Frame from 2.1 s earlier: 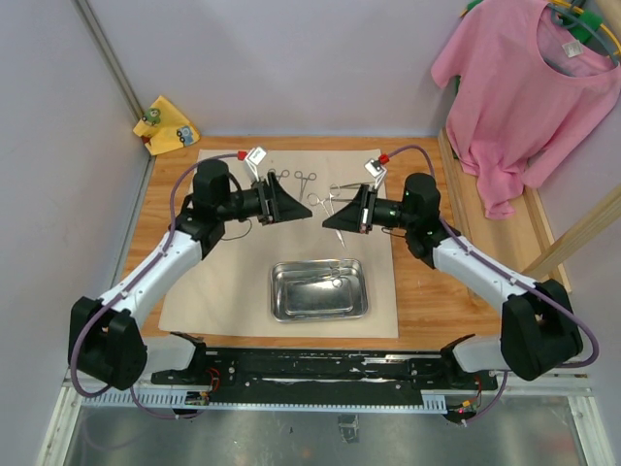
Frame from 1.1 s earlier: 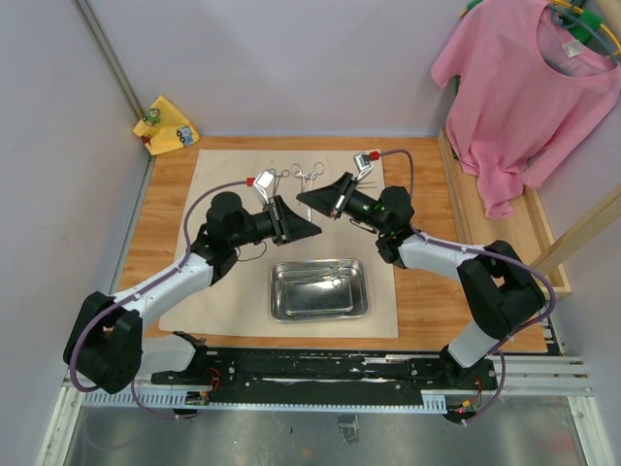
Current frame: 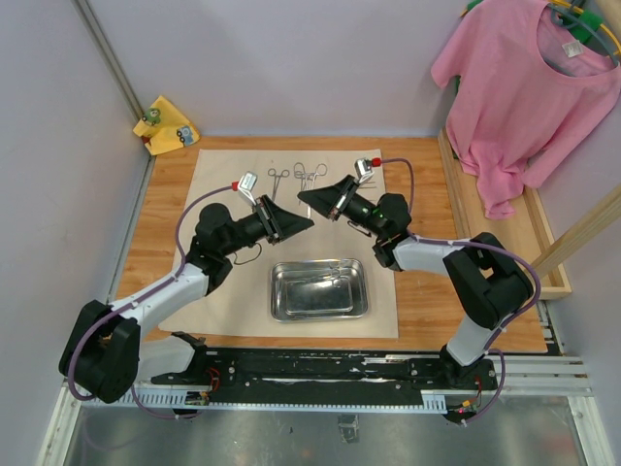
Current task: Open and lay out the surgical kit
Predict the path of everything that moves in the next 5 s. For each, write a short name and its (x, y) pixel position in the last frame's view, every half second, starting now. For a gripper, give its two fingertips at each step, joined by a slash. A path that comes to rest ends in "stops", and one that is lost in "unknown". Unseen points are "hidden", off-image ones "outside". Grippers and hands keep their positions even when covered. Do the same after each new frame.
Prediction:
steel ring-handled forceps: (310, 186) (308, 184) (294, 174) (269, 185) (256, 182) (253, 181) stops
robot's left gripper: (311, 223)/(313, 222) (312, 222)/(312, 222) (296, 204)/(296, 204) (271, 212)/(271, 212) (256, 205)/(256, 205) (253, 201)/(253, 201) (252, 204)/(253, 204) (252, 203)/(252, 201) (250, 206)/(252, 202) (247, 217)/(249, 213) (273, 217)/(284, 213)
robot's right gripper: (299, 194)/(299, 194) (299, 194)/(299, 195) (319, 207)/(322, 219) (354, 209)/(369, 213) (358, 238)/(378, 238) (359, 241)/(377, 243) (359, 242)/(376, 244) (358, 243)/(375, 245) (358, 244)/(374, 246) (359, 249)/(374, 251) (355, 256)/(375, 255)

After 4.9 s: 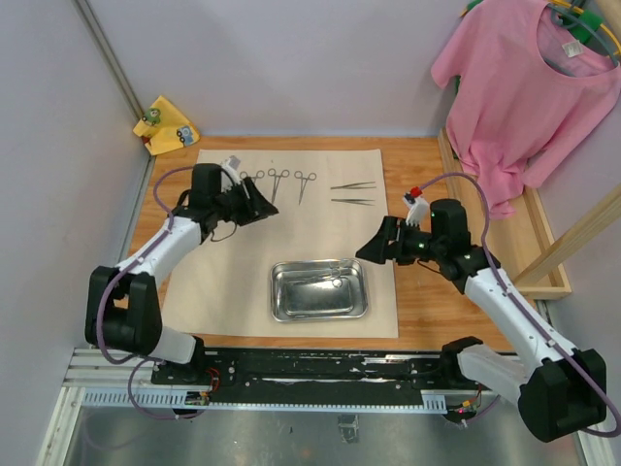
steel tweezers: (307, 279) (307, 279) (307, 279) (308, 279) (312, 289) (311, 289) (310, 288) (305, 293) (295, 295) (285, 294) (285, 294)
robot's left gripper: (267, 216)/(277, 211) (295, 260)/(310, 263) (311, 273)/(325, 283) (317, 274)/(327, 282) (325, 278)/(325, 278) (323, 271)/(323, 271) (322, 272)/(330, 278) (324, 266)/(333, 273) (300, 256)/(316, 261) (286, 271)/(301, 272) (280, 283)/(293, 284)
robot's right gripper: (357, 254)/(377, 254) (354, 268)/(378, 267) (366, 262)/(390, 264) (369, 261)/(390, 262) (369, 261)/(389, 263) (368, 262)/(387, 263) (367, 263)/(387, 264) (367, 263)/(387, 264) (357, 276)/(379, 271) (350, 274)/(373, 266) (357, 278)/(379, 269)

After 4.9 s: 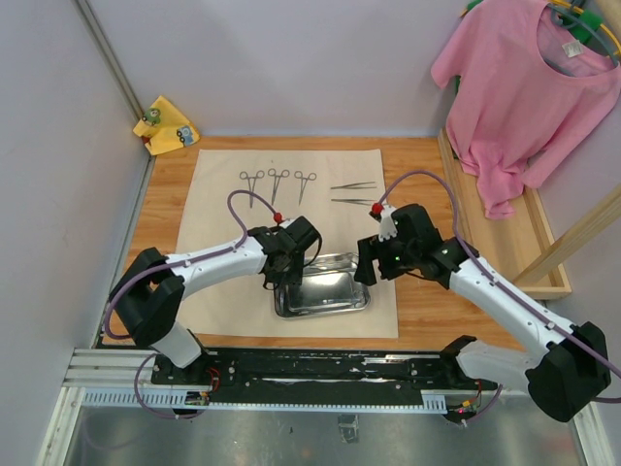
steel tweezers: (285, 294) (282, 295) (285, 294) (304, 284) (323, 273) (341, 276) (353, 275) stops
steel surgical scissors: (330, 271) (327, 271) (327, 273) (332, 287) (336, 301) stops
robot's left gripper: (281, 282)/(295, 283) (277, 288)/(287, 288) (282, 285)/(282, 285) (310, 268)/(310, 268) (331, 263)/(331, 263) (350, 268)/(350, 268) (355, 274)/(355, 274) (357, 273)/(357, 273) stops
robot's right gripper: (356, 277)/(378, 268) (360, 279)/(381, 271) (361, 281)/(382, 273) (363, 272)/(374, 271) (369, 262)/(379, 262) (370, 262)/(379, 262) (368, 262)/(374, 263) (365, 267)/(370, 267) stops

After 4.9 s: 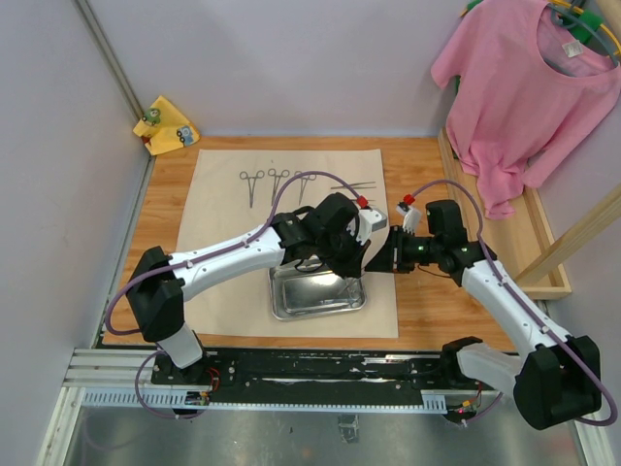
steel tweezers: (355, 279) (358, 277) (367, 264) (367, 264) hidden hidden hidden hidden (350, 206) (349, 213) (349, 214)
robot's left gripper: (360, 275)/(360, 275) (351, 263)/(363, 276) (344, 255)/(357, 270) (348, 266)/(354, 274) (339, 263)/(347, 273) (344, 270)/(345, 271) (346, 261)/(347, 261) (350, 217)/(350, 218) (340, 210)/(340, 210) (338, 219)/(338, 220) (338, 217)/(338, 217)
robot's right gripper: (365, 268)/(366, 268) (370, 262)/(371, 263) (378, 253)/(378, 253) (374, 250)/(375, 250) (374, 250)/(374, 251) (373, 250)/(373, 250) (379, 239)/(388, 249) (393, 241)/(405, 250) (397, 250)/(409, 258) (396, 253)/(409, 259) (393, 254)/(405, 260)

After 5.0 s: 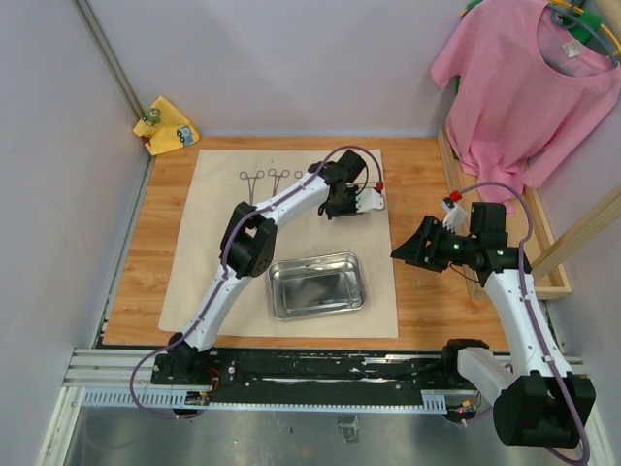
robot's left gripper: (337, 216)/(337, 217) (338, 216)/(338, 216) (338, 216)/(338, 217) (337, 214)/(337, 216) (336, 208)/(337, 211) (331, 186)/(336, 202) (288, 181)/(318, 197) (270, 224)/(299, 225) (267, 238)/(296, 238) (269, 245)/(297, 246) (273, 247)/(299, 248)
robot's right gripper: (393, 254)/(405, 260) (392, 254)/(403, 260) (390, 254)/(402, 260) (390, 254)/(401, 260) (389, 254)/(401, 261) (388, 254)/(401, 261) (358, 263)/(383, 261) (350, 271)/(372, 260) (349, 281)/(370, 271) (359, 291)/(368, 288) (365, 297)/(366, 297)

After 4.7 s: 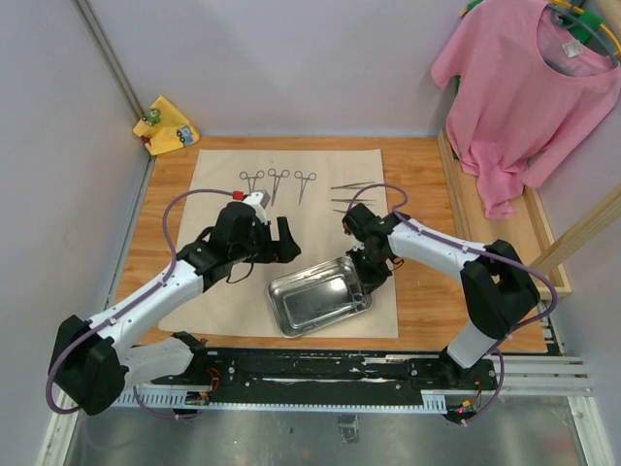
steel surgical scissors: (342, 308) (335, 294) (329, 281) stops
robot's left gripper: (272, 249)/(299, 249) (271, 247)/(298, 249) (272, 251)/(299, 253) (273, 252)/(299, 254) (271, 256)/(297, 257) (267, 247)/(295, 247) (259, 250)/(288, 250) stops
robot's right gripper: (365, 294)/(366, 293) (366, 312)/(367, 312) (362, 292)/(363, 292) (370, 307)/(372, 307) (352, 303)/(370, 304) (347, 269)/(364, 261) (322, 284)/(332, 272) (318, 288)/(326, 277) (314, 292)/(323, 281) (312, 290)/(313, 289) (317, 295)/(323, 286)

